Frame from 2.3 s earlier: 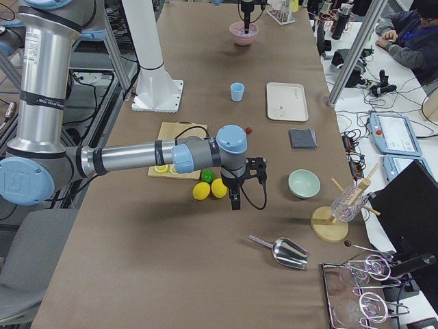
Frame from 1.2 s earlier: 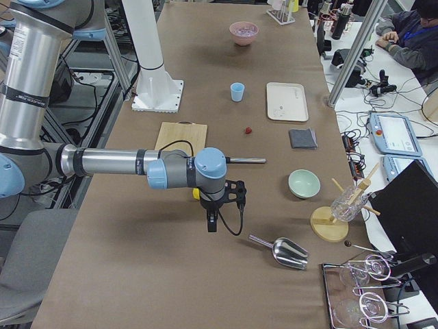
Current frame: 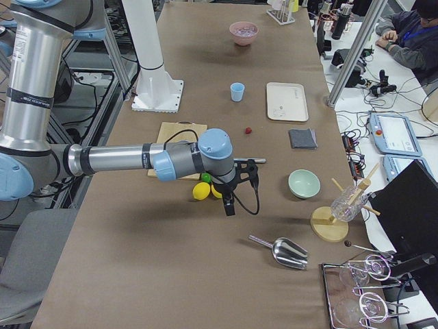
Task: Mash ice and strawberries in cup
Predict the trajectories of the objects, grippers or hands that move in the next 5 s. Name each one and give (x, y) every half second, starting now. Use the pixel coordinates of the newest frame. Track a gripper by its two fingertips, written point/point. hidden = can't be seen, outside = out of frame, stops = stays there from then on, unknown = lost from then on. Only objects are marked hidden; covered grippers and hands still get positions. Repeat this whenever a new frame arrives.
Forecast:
red strawberry: (248, 130) (248, 130) (248, 130) (248, 130) (248, 130) (248, 130) (251, 123) (253, 110) (248, 96) (243, 82) hidden
robot's right gripper: (228, 190)/(232, 213) (251, 151)/(256, 169) (249, 128)/(255, 143) (247, 125)/(252, 137) (247, 125)/(250, 138) (245, 127)/(247, 138) (246, 127)/(247, 130) (251, 108)/(252, 112) (248, 85)/(250, 88) (240, 78)/(241, 82) (238, 77)/(241, 83)

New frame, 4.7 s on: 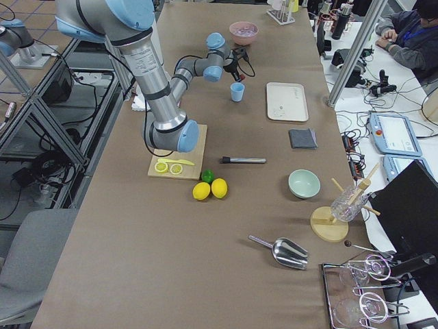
robot's right gripper: (239, 79)/(240, 82) (237, 75)/(241, 84) (235, 76)/(240, 88) (241, 92)/(244, 103) (248, 119)/(251, 132) (247, 137)/(249, 150) (254, 147)/(256, 161) (255, 153)/(256, 167) (252, 153)/(253, 165) stops

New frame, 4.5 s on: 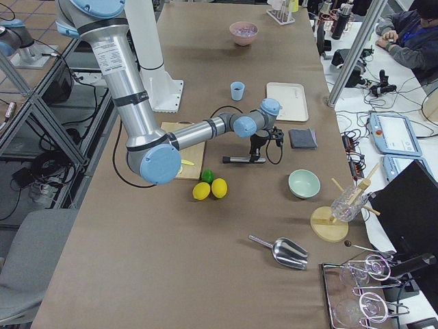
steel muddler with black tip: (244, 160) (244, 160) (244, 160) (245, 154) (248, 140) (248, 117) (248, 94) (247, 78) (246, 70) (245, 64) (245, 68)
robot's left gripper: outside/(232, 1) outside/(232, 1) outside/(232, 1) outside/(232, 1) outside/(231, 2) outside/(231, 3) (231, 0)/(229, 5) stops
robot's right gripper: (251, 154)/(251, 162) (250, 156)/(250, 163) (249, 158)/(250, 165) (250, 155)/(251, 159) (253, 139)/(254, 143) (255, 111)/(257, 115) (253, 87)/(256, 90) (247, 70)/(252, 72) (247, 55)/(252, 57) (245, 58)/(250, 60) (242, 62)/(247, 64)

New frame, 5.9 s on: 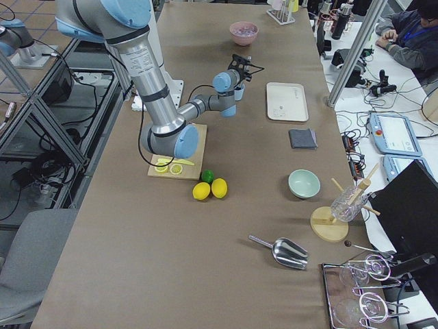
steel muddler with black tip: (243, 75) (242, 65) (243, 69) (243, 74) (248, 73) (254, 71) (252, 89) (248, 113) (246, 134) (247, 147) (247, 157)
robot's left gripper: (228, 2)/(226, 6) (228, 2)/(226, 6) (228, 2)/(226, 6) (228, 2)/(226, 6) (228, 2)/(226, 6) (228, 2)/(227, 6) outside/(230, 3) outside/(234, 1) outside stops
robot's right gripper: (244, 70)/(248, 72) (243, 59)/(247, 61) (244, 65)/(249, 68) (244, 71)/(248, 74) (246, 58)/(250, 60) (257, 65)/(260, 68) (260, 82)/(263, 86) (257, 112)/(259, 117) (251, 133)/(252, 138) (253, 153)/(254, 157) (253, 158)/(254, 162)

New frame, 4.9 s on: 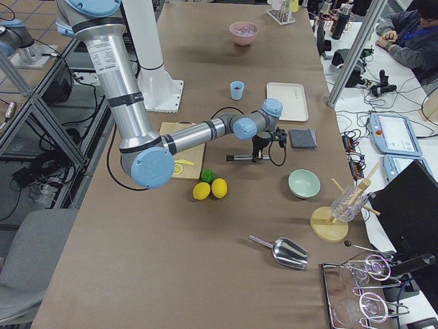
robot's right gripper: (254, 158)/(254, 162) (251, 156)/(252, 161) (248, 155)/(248, 159) (247, 155)/(247, 159) (247, 153)/(247, 162) (250, 147)/(251, 161) (260, 147)/(262, 163) (260, 163)/(265, 181) (236, 200)/(236, 222) (226, 212)/(223, 235) (228, 206)/(225, 230)

